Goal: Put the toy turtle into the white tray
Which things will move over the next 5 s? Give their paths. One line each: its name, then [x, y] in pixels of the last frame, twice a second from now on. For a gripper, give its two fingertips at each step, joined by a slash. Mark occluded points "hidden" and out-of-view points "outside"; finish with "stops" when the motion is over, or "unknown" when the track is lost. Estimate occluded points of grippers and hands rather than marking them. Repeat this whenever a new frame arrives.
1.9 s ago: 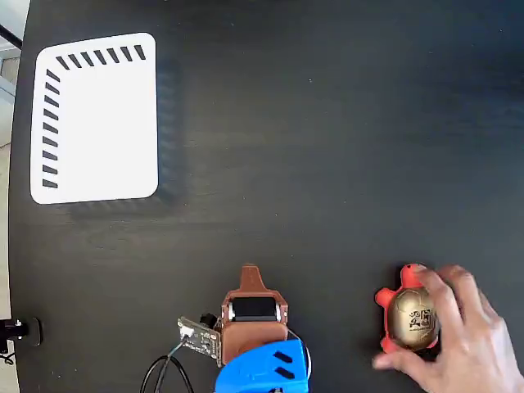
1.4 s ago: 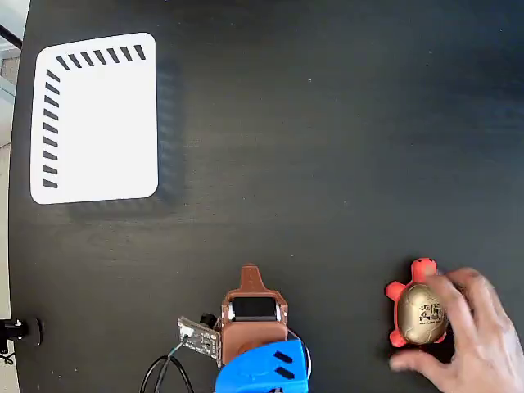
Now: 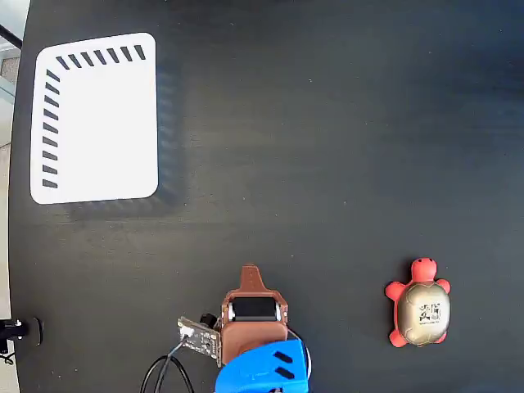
brown robot gripper: [250, 265]/[250, 271] [250, 265]/[250, 271] [250, 265]/[250, 271] [250, 265]/[250, 271] [250, 265]/[250, 271] [260, 264]/[260, 270] [313, 260]/[311, 266] [388, 283]/[385, 290] [446, 318]/[440, 323] [458, 325]/[439, 334] [460, 321]/[421, 337]

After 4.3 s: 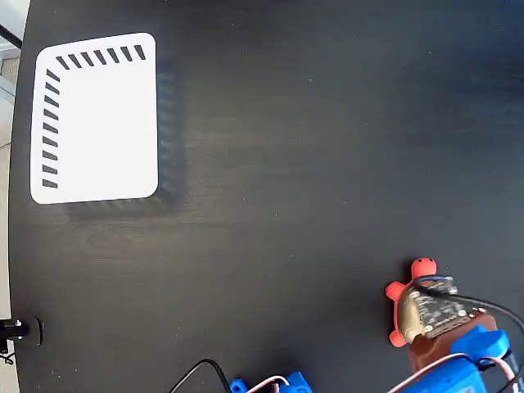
red toy turtle with gold shell: [421, 305] [421, 305] [421, 305] [421, 305] [421, 305] [421, 305] [419, 305] [415, 305] [409, 282] [375, 245] [310, 197]
brown robot gripper: [456, 327]/[449, 332] [460, 323]/[428, 337] [459, 318]/[413, 337] [454, 311]/[401, 332] [450, 305]/[395, 326] [448, 305]/[393, 325] [448, 308]/[395, 326] [445, 308]/[398, 325] [440, 276]/[394, 305] [405, 228]/[365, 271] [331, 169]/[312, 224]

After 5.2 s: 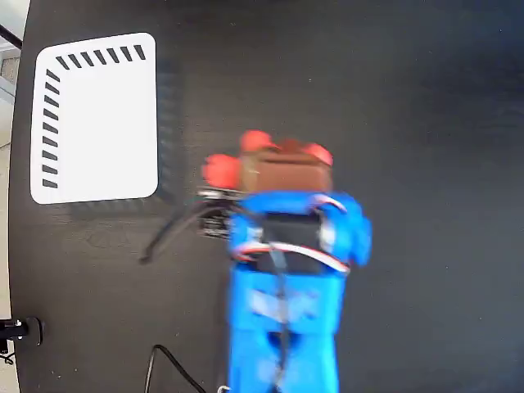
red toy turtle with gold shell: [274, 175] [178, 131] [126, 121] [87, 114] [89, 116] [88, 118] [93, 120] stops
brown robot gripper: [289, 142]/[283, 201] [179, 88]/[193, 151] [121, 81]/[144, 139] [79, 78]/[107, 133] [81, 81]/[108, 135] [73, 78]/[111, 144] [70, 75]/[114, 150] [67, 82]/[108, 151] [82, 123]/[106, 168] [205, 189]/[208, 205] [237, 233]/[237, 242]

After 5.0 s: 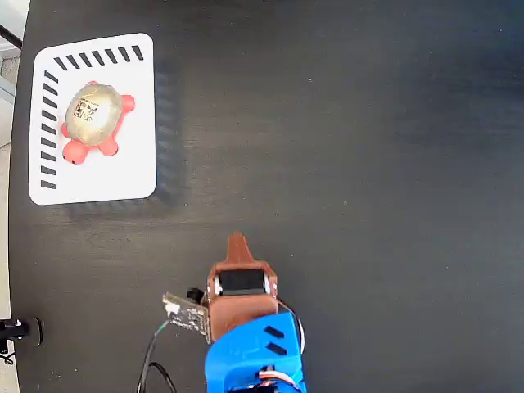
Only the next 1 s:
brown robot gripper: [237, 233]/[237, 242] [247, 264]/[247, 269] [249, 264]/[249, 270]

